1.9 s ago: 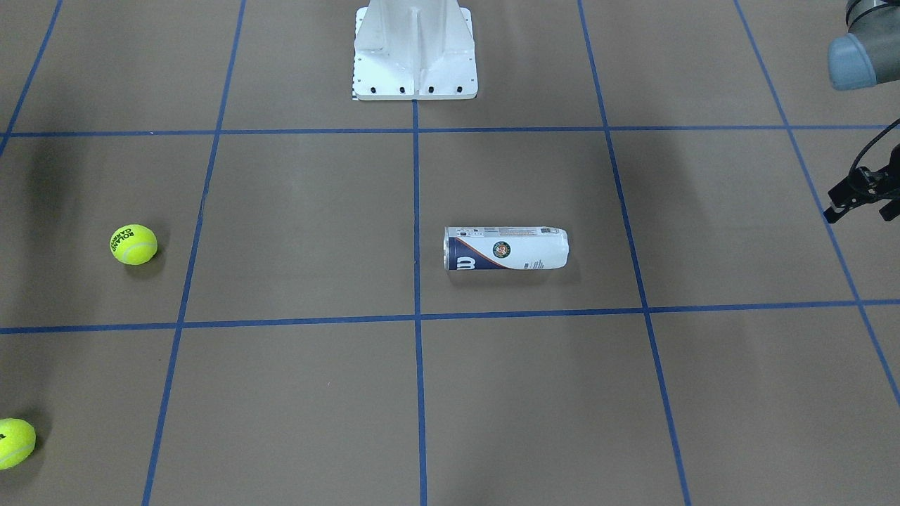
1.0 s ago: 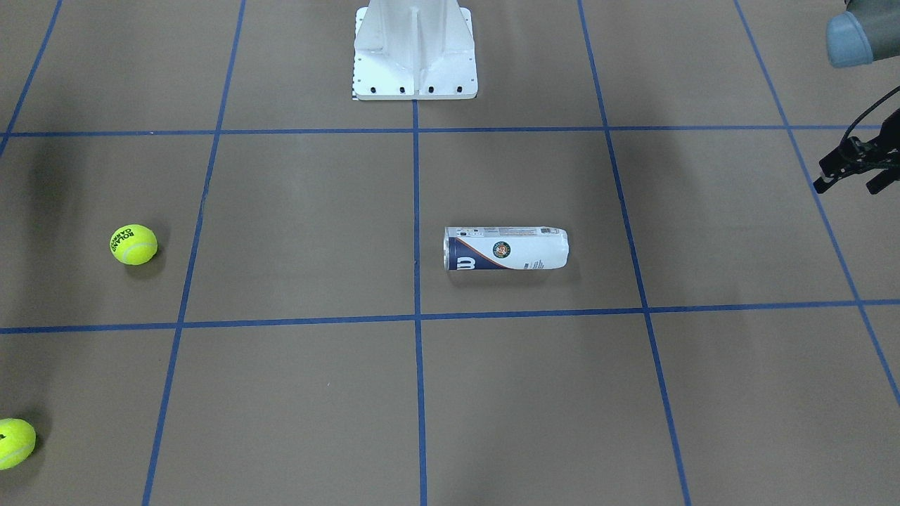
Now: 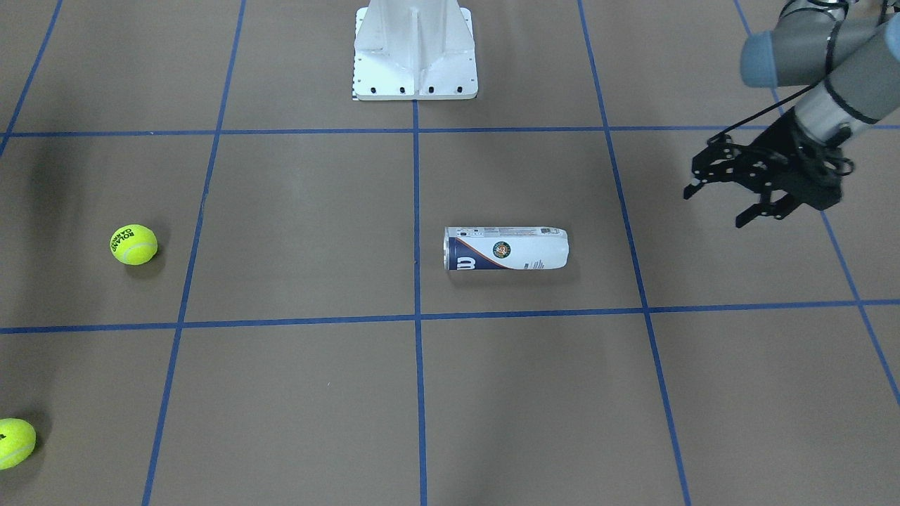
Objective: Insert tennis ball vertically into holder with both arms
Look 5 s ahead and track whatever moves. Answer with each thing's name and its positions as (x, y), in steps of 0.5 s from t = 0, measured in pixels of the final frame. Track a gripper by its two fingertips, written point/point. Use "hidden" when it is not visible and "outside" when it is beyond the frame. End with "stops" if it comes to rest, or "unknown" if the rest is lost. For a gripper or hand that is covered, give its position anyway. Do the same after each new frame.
white tennis ball can: (506, 249) (506, 249) (506, 249) (506, 249) (506, 249) (506, 249) (506, 249) (506, 249) (506, 251) (499, 247) (485, 239)
robot's left gripper: (737, 225)/(689, 199) (603, 240)/(561, 202) (526, 237)/(496, 193) (483, 242)/(463, 197) (479, 244)/(465, 211) (469, 256)/(454, 212) (458, 258)/(449, 216) (449, 260)/(444, 219) (450, 266)/(445, 225) (451, 273)/(447, 233) (445, 271)/(442, 236)

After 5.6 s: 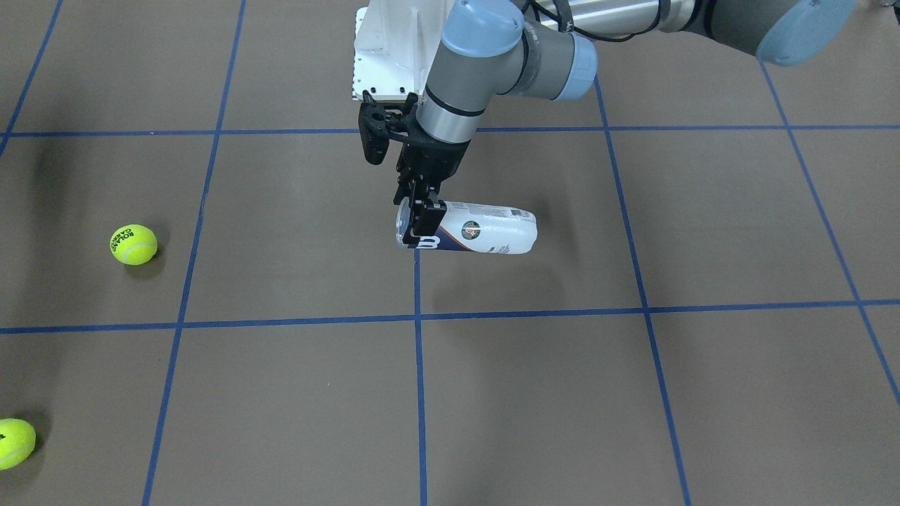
white tennis ball can: (467, 228) (445, 226) (423, 224) (401, 222) (401, 210) (403, 209) (405, 209) stops
robot's left gripper: (409, 241)/(401, 207) (375, 218)/(355, 181) (390, 217)/(361, 179) (409, 215)/(380, 177) (413, 199)/(385, 162) (417, 199)/(389, 162) (419, 200)/(391, 163) stops
robot's right gripper: outside outside outside outside (20, 228)/outside (35, 229)/outside (39, 229)/outside (43, 229)/outside (57, 229)/(4, 230) (113, 229)/(58, 231) (148, 228)/(93, 229)

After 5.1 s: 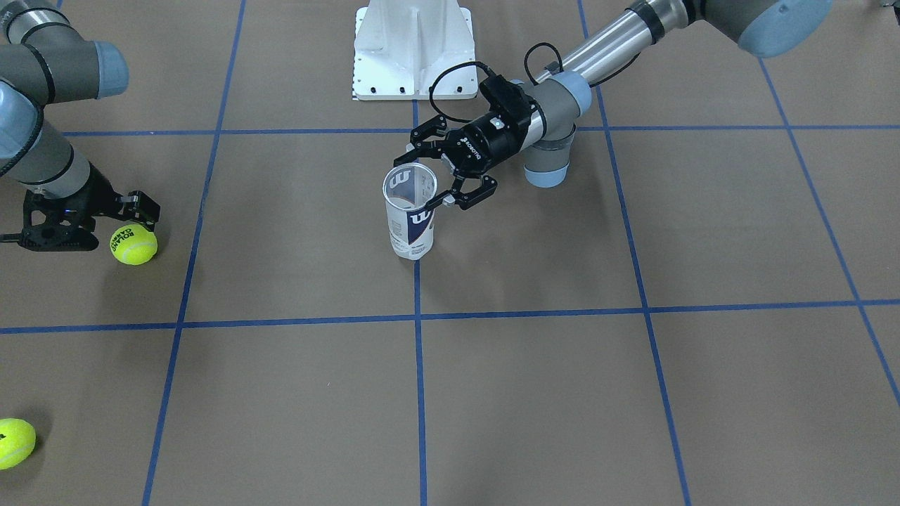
yellow tennis ball: (134, 245) (134, 245) (134, 245) (139, 244) (150, 243) (189, 243) (254, 233) (319, 214) (375, 196) (395, 190) (403, 189)
robot's right gripper: (151, 228)/(96, 229) (155, 233)/(101, 233) (163, 246)/(109, 246) (161, 249)/(110, 249) (166, 250)/(128, 248) (207, 250)/(169, 247) (278, 239)/(240, 233) (339, 214)/(300, 209) (396, 197)/(356, 194) (425, 179)/(386, 178) (429, 172)/(390, 170)

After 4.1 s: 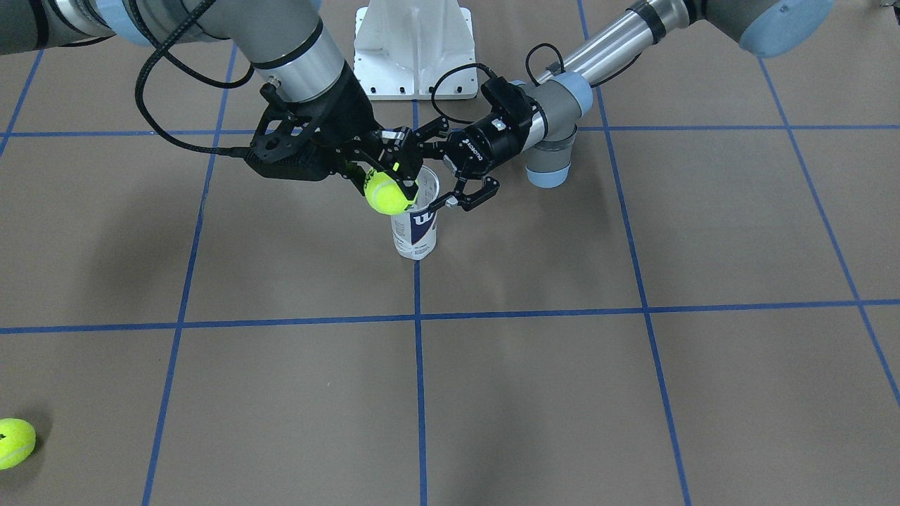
yellow tennis ball: (390, 191) (397, 190) (404, 188) (412, 187) (413, 193) (413, 198) hidden hidden hidden hidden hidden
robot's right gripper: (407, 194)/(367, 192) (428, 175)/(388, 174) (429, 171)/(390, 170) (433, 169)/(379, 167) (429, 171)/(375, 168) (400, 176)/(348, 172) (289, 239)/(235, 230) (64, 365)/(3, 348) outside (5, 467)/outside (18, 461)/outside

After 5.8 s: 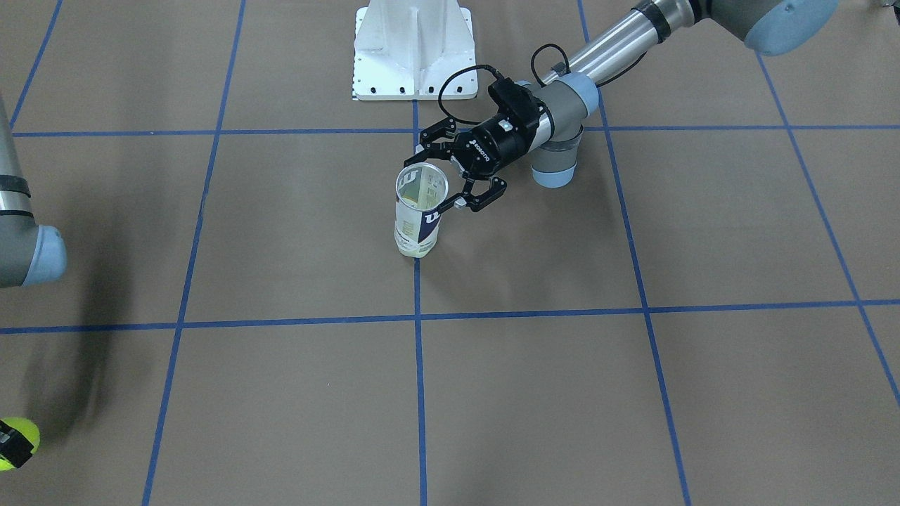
yellow tennis ball: (14, 443) (129, 326) (243, 209) (319, 153) (359, 153) (397, 154) (403, 167) (409, 181) (410, 197) (411, 209) (411, 209)
robot's left gripper: (435, 207)/(404, 167) (432, 205)/(401, 166) (428, 203)/(398, 163) (425, 200)/(394, 159) (425, 200)/(394, 158) (425, 199)/(395, 158) (424, 198)/(394, 157) (424, 198)/(394, 157) (425, 196)/(394, 154) (450, 170)/(417, 124) (540, 201)/(497, 162)
robot's right gripper: (24, 457)/outside (124, 326)/(91, 303) (274, 196)/(243, 180) (347, 152)/(314, 141) (391, 153)/(356, 144) (413, 166)/(377, 156) (420, 172)/(384, 161) (425, 172)/(377, 158) (423, 170)/(372, 156) (378, 190)/(329, 175) (279, 232)/(226, 218)

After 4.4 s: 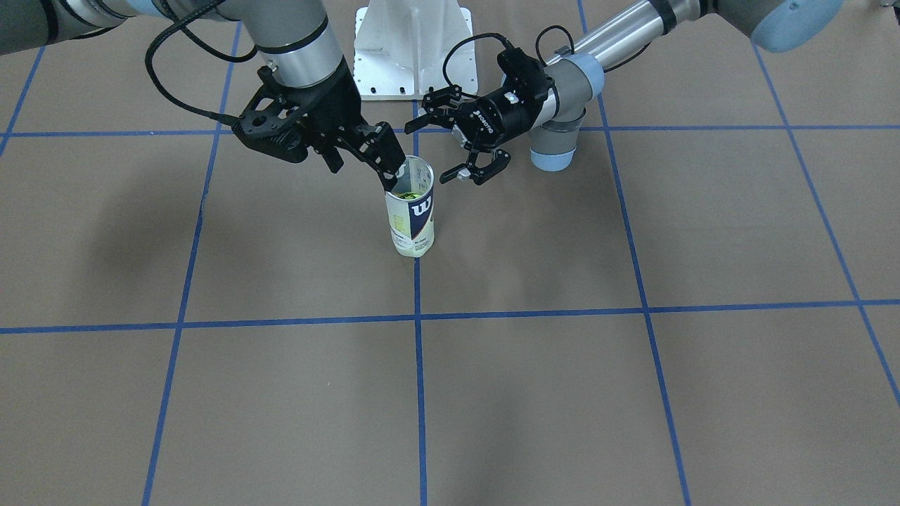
robot's left gripper: (440, 177)/(408, 131) (522, 186)/(481, 145) (645, 285)/(586, 255) (764, 374)/(694, 361) (824, 368)/(767, 366) (884, 309)/(830, 306) outside/(860, 256) (897, 223)/(854, 232) outside/(862, 190) outside/(878, 166) outside/(877, 169)
robot's right gripper: (392, 184)/(343, 168) (304, 223)/(252, 208) (173, 262)/(113, 248) (93, 289)/(30, 277) (21, 304)/outside outside outside outside outside stops

